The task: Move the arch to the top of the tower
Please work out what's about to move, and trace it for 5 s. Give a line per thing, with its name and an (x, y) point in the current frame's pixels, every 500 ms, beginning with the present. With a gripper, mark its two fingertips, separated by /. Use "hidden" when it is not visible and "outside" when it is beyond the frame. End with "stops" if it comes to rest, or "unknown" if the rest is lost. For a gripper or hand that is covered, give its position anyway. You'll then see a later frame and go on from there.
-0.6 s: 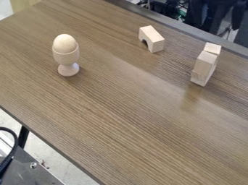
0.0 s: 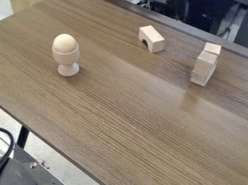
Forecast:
wooden arch block: (152, 39) (152, 39) (152, 39) (152, 39) (151, 39) (151, 39) (148, 38) (144, 39) (142, 39) (142, 39) (146, 31)
black robot gripper: outside outside outside (149, 29)/(176, 30) (147, 33)/(173, 34) (146, 34)/(171, 35) (143, 34)/(168, 35) (138, 35)/(162, 36) (135, 37)/(159, 36) (136, 40)/(160, 38) (141, 40)/(163, 38)

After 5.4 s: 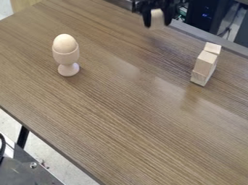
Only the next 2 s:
wooden arch block: (154, 16) hidden (200, 19) (206, 33) (210, 38)
black robot gripper: (148, 27)/(167, 25) outside (187, 28)/(211, 31) (192, 42)/(216, 46) (196, 46)/(219, 52)

